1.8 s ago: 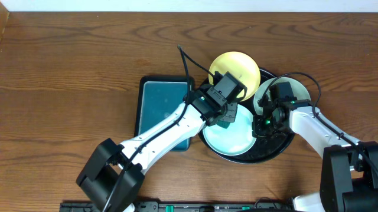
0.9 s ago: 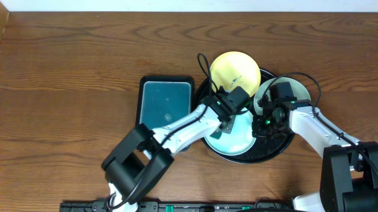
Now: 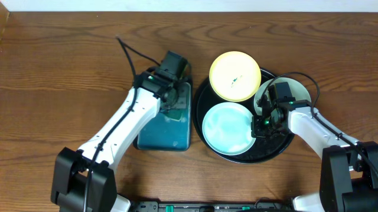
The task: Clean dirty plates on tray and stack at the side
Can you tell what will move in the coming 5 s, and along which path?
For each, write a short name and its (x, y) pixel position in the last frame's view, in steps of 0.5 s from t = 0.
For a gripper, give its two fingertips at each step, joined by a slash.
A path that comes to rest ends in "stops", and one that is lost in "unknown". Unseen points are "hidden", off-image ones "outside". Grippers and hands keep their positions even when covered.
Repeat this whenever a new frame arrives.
green and yellow sponge: (174, 111) (168, 122) stops
pale mint plate: (229, 128) (233, 127) (248, 116) (256, 109) (253, 101) (251, 98) (251, 95) (252, 92) (252, 89) (253, 83) (267, 83)
robot's left gripper: (173, 101)/(175, 101) (167, 112)/(168, 112) (166, 116)/(168, 116) stops
robot's right gripper: (253, 134)/(253, 134) (257, 134)/(257, 134) (279, 118)/(279, 118) (285, 107)/(285, 107) (280, 98)/(280, 98) (277, 97)/(277, 97) (277, 96)/(277, 96) (268, 93)/(268, 93) (275, 77)/(275, 77) (273, 77)/(273, 77) (286, 89)/(286, 89)

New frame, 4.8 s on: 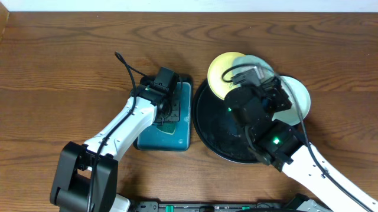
pale mint plate: (254, 79) (287, 87) (319, 95) (344, 104) (337, 116) (332, 117) stops
pale mint plate: (282, 101) (282, 101) (282, 101) (282, 101) (282, 101) (282, 101) (282, 101) (282, 101) (282, 100) (281, 98) (247, 117)
robot's right gripper: (279, 78)/(279, 78) (293, 95)/(293, 95) (336, 104)/(336, 104) (361, 134)/(361, 134) (354, 141)/(354, 141) (343, 125)/(349, 137) (313, 105)/(324, 116) (302, 104)/(313, 111) (303, 111)/(303, 111) (303, 111)/(303, 111) (272, 124)/(272, 124)

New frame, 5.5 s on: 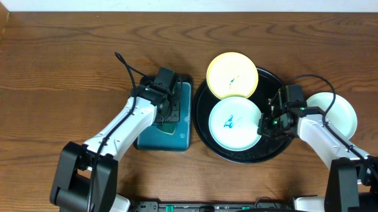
green and yellow sponge: (167, 125) (167, 125) (166, 115) (165, 115) (164, 118) (162, 119) (162, 120) (163, 124) (162, 116) (162, 116) (163, 123)
robot's left gripper: (167, 115)/(168, 115) (167, 115)/(168, 115) (165, 105)/(168, 105) (162, 109)/(165, 109) (157, 114)/(168, 114) (161, 110)/(163, 109) (161, 111)/(162, 111) (162, 115)/(163, 115) (161, 106)/(162, 106) (161, 107)/(162, 107) (162, 115)/(163, 115)

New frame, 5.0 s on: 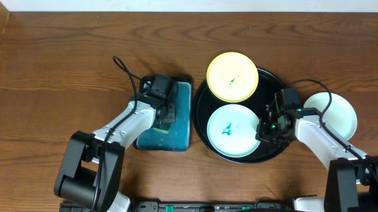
green and yellow sponge: (163, 123) (165, 120) (165, 110) (166, 101) (168, 97) (163, 89) (161, 87) (160, 88) (160, 88) (160, 88) (161, 91)
robot's left gripper: (162, 115)/(163, 115) (163, 114)/(164, 114) (162, 104)/(163, 104) (165, 102)/(166, 102) (165, 94)/(166, 94) (158, 85)/(159, 85) (157, 87)/(158, 87) (157, 87)/(158, 87) (156, 87)/(158, 87) (157, 88)/(158, 88) (158, 91)/(159, 91)

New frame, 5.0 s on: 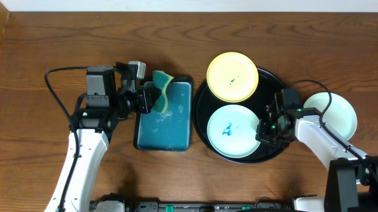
green and yellow sponge: (161, 91) (162, 95) (163, 100) (164, 102) (164, 102) (161, 104) (156, 107) (151, 110) (160, 110) (200, 108) (226, 123)
robot's left gripper: (158, 91)/(159, 91) (159, 95)/(160, 95) (161, 101)/(162, 101) (161, 101)/(162, 101) (161, 101)/(162, 101) (154, 104)/(156, 104) (147, 108)/(148, 107) (148, 108)/(149, 108) (159, 113)/(160, 112) (201, 106)/(203, 106) (232, 117)/(234, 118)

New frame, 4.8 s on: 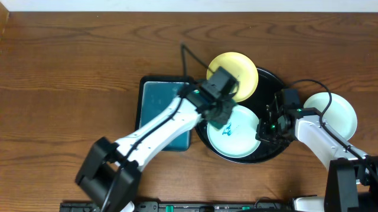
green and yellow sponge: (221, 115) (233, 134) (229, 133) (225, 131) (225, 134) (233, 138) (225, 127) (217, 129) (214, 126) (211, 124) (196, 115)
robot's left gripper: (222, 111)/(223, 111) (235, 129)/(236, 130) (235, 131)/(236, 132) (226, 123)/(227, 123) (228, 132)/(229, 133) (237, 139)/(238, 139) (222, 120)/(223, 121) (223, 133)/(224, 133) (237, 133)/(238, 133) (222, 120)/(223, 120) (195, 108)/(196, 109)

